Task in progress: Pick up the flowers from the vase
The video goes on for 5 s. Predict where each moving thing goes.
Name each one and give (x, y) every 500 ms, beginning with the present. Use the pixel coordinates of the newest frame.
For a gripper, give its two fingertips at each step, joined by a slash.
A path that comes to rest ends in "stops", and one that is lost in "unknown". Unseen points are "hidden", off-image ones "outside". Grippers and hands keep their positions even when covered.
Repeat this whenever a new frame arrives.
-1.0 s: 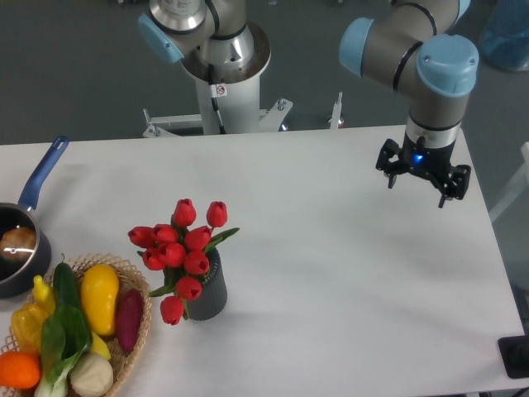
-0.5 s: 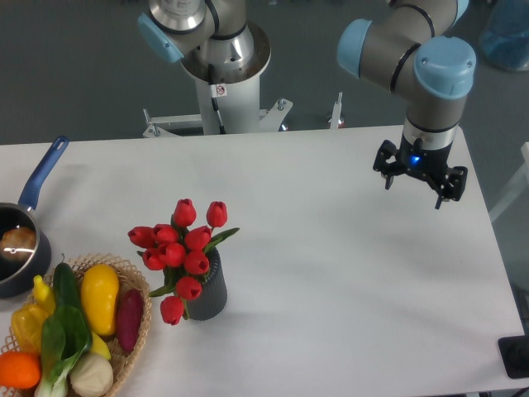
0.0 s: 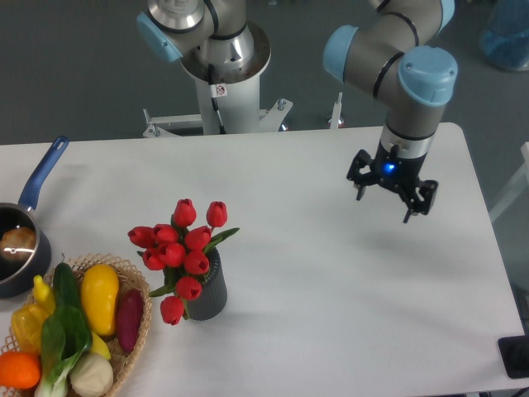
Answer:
red tulip bouquet: (181, 255) (181, 255) (181, 255) (181, 255) (181, 255) (181, 255) (177, 252) (174, 243) (171, 231) (168, 220) (185, 196)
gripper: (404, 218)/(361, 198) (352, 238)/(313, 211) (313, 251)/(277, 220) (278, 264)/(241, 227) (247, 274)/(214, 234) (224, 275)/(194, 234) (199, 274)/(177, 241) (187, 261)/(186, 258) (184, 255)/(183, 252) (172, 232)/(170, 230) (184, 216)/(182, 213)

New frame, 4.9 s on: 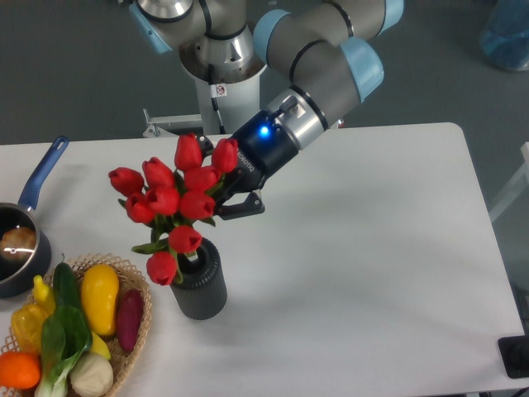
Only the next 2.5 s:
red tulip bouquet: (175, 202) (217, 178) (272, 162) (352, 175) (389, 215) (398, 233)
gripper: (179, 220)/(177, 217) (218, 203)/(215, 200) (262, 188)/(259, 185) (338, 194)/(330, 190) (382, 218)/(375, 216) (403, 219)/(398, 217)

